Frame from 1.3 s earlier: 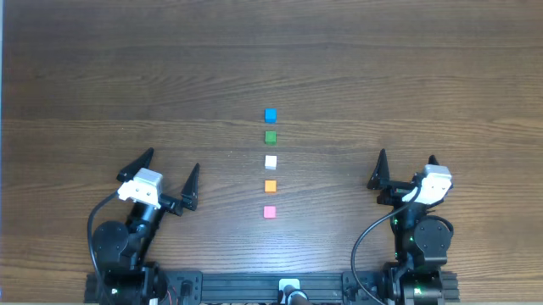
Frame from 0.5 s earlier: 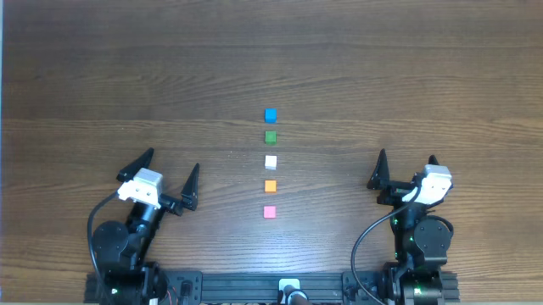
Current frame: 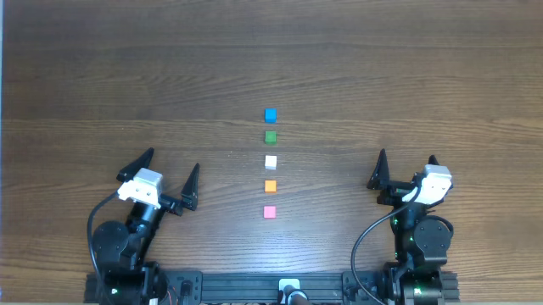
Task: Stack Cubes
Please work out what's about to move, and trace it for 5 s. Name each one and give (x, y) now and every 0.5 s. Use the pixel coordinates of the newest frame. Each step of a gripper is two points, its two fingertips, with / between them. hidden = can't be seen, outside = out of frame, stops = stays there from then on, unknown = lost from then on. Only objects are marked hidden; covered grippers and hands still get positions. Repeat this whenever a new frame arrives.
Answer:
left gripper: (153, 148)/(199, 164) (182, 167)/(226, 177) (212, 185)/(253, 190) (241, 203)/(281, 203) (251, 212)/(289, 212) (256, 213)/(287, 213) (261, 202)/(284, 202) (264, 182)/(281, 182) (266, 159)/(278, 159) (265, 152)/(277, 152) (265, 157)/(277, 157)

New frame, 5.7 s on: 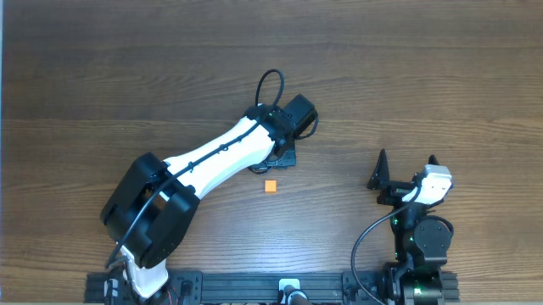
left gripper: (264, 159)/(276, 159) (264, 159)/(276, 159) (264, 159)/(276, 159) (264, 159)/(276, 159) (259, 171)/(285, 171) (260, 186)/(281, 186) (264, 187)/(276, 187) (266, 177)/(277, 177) (262, 150)/(274, 150) (263, 153)/(275, 153) (263, 155)/(275, 155)

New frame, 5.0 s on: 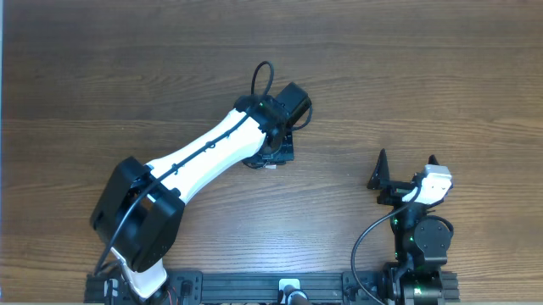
left gripper: (263, 155)/(275, 155) (259, 151)/(279, 150) (255, 147)/(284, 145) (251, 142)/(288, 141) (188, 103)/(229, 83) (120, 102)/(167, 89) (111, 138)/(162, 138) (137, 144)/(184, 153) (148, 147)/(193, 160) stops
right gripper: (384, 149)/(433, 155) (384, 149)/(433, 155) (384, 149)/(433, 155) (384, 149)/(433, 155) (384, 149)/(433, 155) (384, 149)/(433, 155) (384, 149)/(433, 155) (384, 149)/(433, 155) (384, 149)/(433, 155) (380, 148)/(430, 152) (373, 140)/(427, 133)

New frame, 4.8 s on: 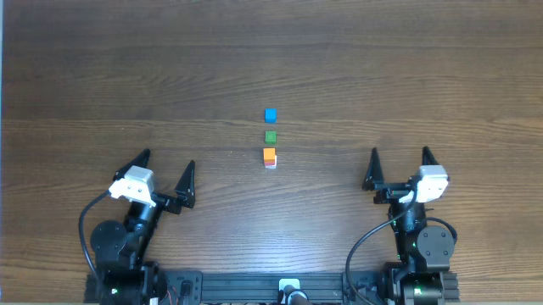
right gripper: (374, 147)/(425, 147) (372, 128)/(431, 112) (305, 106)/(358, 97) (255, 109)/(306, 104) (242, 123)/(292, 121) (245, 130)/(293, 130) (250, 135)/(293, 135) (262, 136)/(280, 136) (265, 137)/(277, 137) stops

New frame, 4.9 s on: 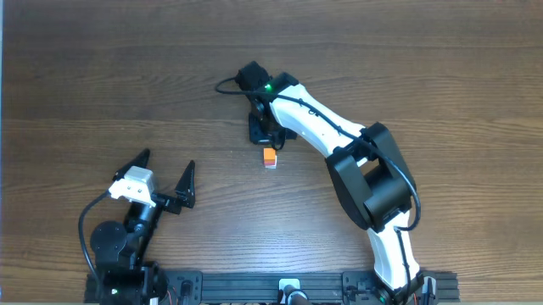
right gripper: (265, 138)/(277, 138) (263, 141)/(275, 141) (262, 145)/(274, 145) (262, 150)/(274, 150) stops

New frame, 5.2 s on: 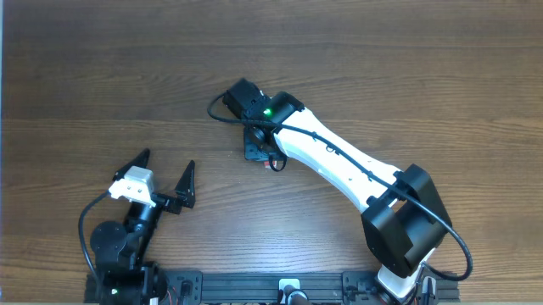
right gripper: (263, 152)/(275, 152) (263, 152)/(275, 152) (262, 152)/(276, 152) (252, 140)/(284, 139) (253, 125)/(291, 124) (257, 115)/(293, 113) (260, 115)/(284, 114) (264, 116)/(277, 115) (264, 113)/(276, 113) (262, 106)/(274, 105) (258, 112)/(270, 112)

